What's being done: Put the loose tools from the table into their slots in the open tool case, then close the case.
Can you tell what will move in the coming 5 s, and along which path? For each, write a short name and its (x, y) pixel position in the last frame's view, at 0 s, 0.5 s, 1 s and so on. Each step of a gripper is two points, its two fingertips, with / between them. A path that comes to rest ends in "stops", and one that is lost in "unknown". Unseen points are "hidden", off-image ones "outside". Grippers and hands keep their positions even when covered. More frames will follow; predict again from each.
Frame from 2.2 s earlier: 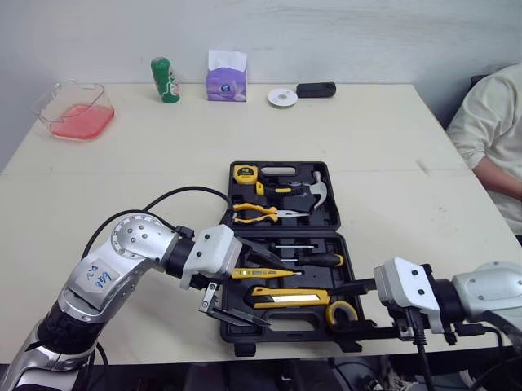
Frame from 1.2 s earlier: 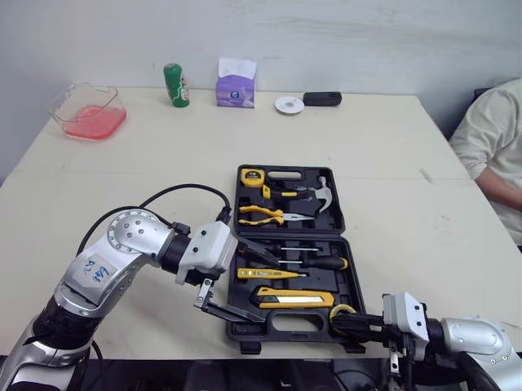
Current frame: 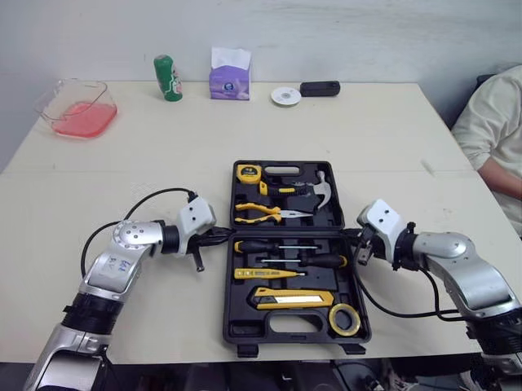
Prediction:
black plastic tool case: (293, 256) (289, 246) (286, 239) (285, 239) (286, 238) (293, 223) (288, 184) (283, 220) (284, 227) (290, 229) (294, 228)
yellow tape roll: (344, 319) (339, 308) (336, 300) (334, 299) (337, 298) (344, 288) (330, 255) (321, 253) hidden hidden hidden
left gripper: (235, 231)/(229, 238) (225, 221)/(226, 231) (224, 210)/(228, 220) (237, 201)/(237, 207) (242, 199)/(240, 205) (244, 191)/(241, 197) (231, 166)/(231, 174) (198, 188)/(204, 202) (126, 210)/(148, 229) (187, 183)/(195, 192) (234, 176)/(238, 180)
right gripper: (339, 231)/(343, 237) (347, 221)/(344, 231) (343, 207)/(338, 218) (322, 192)/(324, 198) (324, 194)/(325, 200) (328, 186)/(330, 194) (333, 165)/(333, 175) (347, 200)/(343, 216) (392, 268)/(385, 299) (353, 285)/(352, 295) (340, 275)/(339, 280)

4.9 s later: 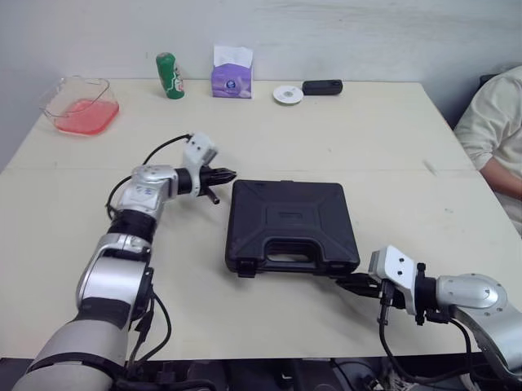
black plastic tool case: (291, 227) (305, 232) (313, 235) (308, 233) (307, 232) (299, 231) (305, 231) stops
left gripper: (232, 171)/(237, 174) (242, 195)/(245, 200) (264, 169)/(268, 174) (338, 221)/(342, 226) (338, 225)/(340, 230) (342, 241)/(343, 246) (340, 205)/(342, 210) (339, 203)/(341, 208) (338, 210)/(339, 215) (337, 215)/(338, 220) (336, 214)/(337, 219)
right gripper: (337, 279)/(335, 283) (353, 261)/(352, 268) (387, 274)/(385, 279) (374, 265)/(373, 270) (364, 256)/(362, 260) (362, 235)/(361, 239) (370, 252)/(368, 256) (369, 252)/(367, 256) (367, 248)/(365, 253) (365, 245)/(363, 250) (367, 243)/(366, 248)

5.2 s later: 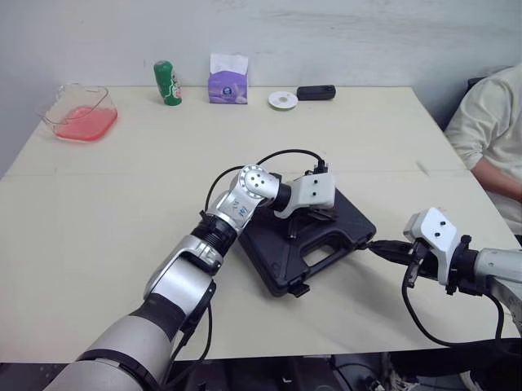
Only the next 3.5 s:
left gripper: (335, 214)/(336, 219) (338, 216)/(339, 221) (340, 218)/(341, 222) (326, 221)/(327, 227) (311, 225)/(313, 231) (299, 236)/(301, 242) (289, 251)/(289, 257) (281, 264)/(280, 270)
right gripper: (368, 243)/(367, 247) (366, 245)/(365, 249) (364, 248)/(362, 253) (352, 261)/(351, 266) (340, 274)/(339, 280) (324, 281)/(323, 286) (304, 283)/(303, 288) (289, 284)/(288, 290)

